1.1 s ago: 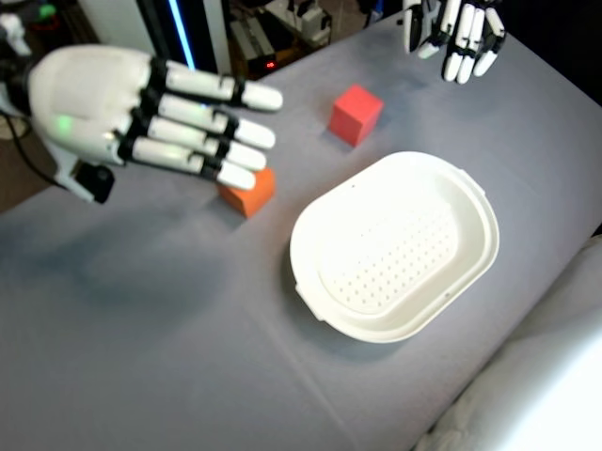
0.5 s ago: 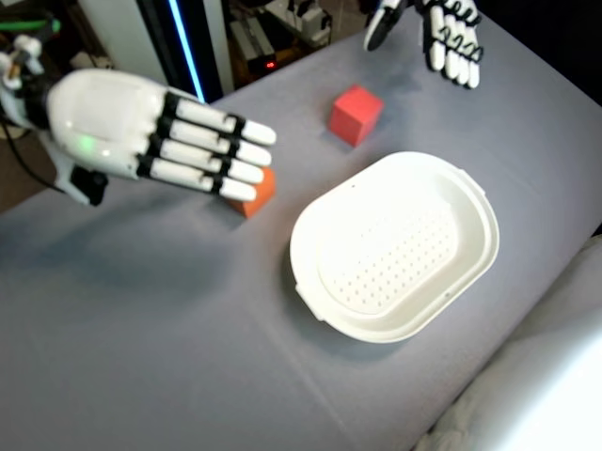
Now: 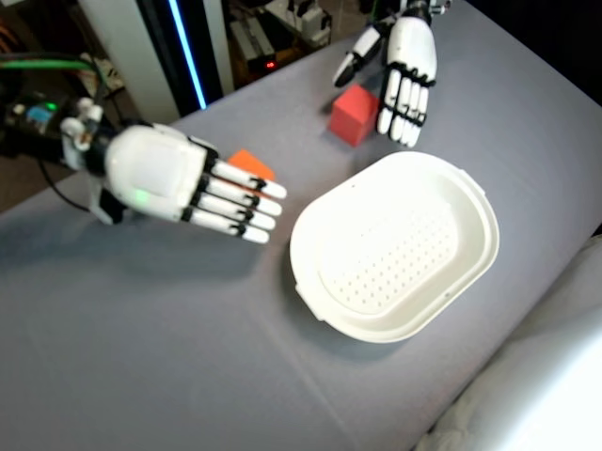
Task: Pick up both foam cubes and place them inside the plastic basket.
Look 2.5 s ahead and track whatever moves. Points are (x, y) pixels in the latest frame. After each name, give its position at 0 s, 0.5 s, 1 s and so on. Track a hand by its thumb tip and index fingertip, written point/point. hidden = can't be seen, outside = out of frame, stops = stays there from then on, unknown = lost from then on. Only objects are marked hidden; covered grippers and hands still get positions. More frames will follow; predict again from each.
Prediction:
orange foam cube: (245, 183) (246, 180) (278, 154) (335, 219) (387, 217) (394, 221)
red foam cube: (356, 116) (358, 118) (381, 113) (423, 181) (421, 191) (421, 191)
left robot hand: (217, 157)/(284, 193) (223, 166)/(269, 197) (249, 138)/(307, 173) (305, 202)/(368, 243) (330, 157)/(404, 225) (269, 78)/(351, 110)
right robot hand: (338, 84)/(383, 132) (352, 96)/(364, 134) (372, 88)/(390, 124) (409, 162)/(441, 200) (395, 139)/(484, 188) (439, 68)/(535, 92)

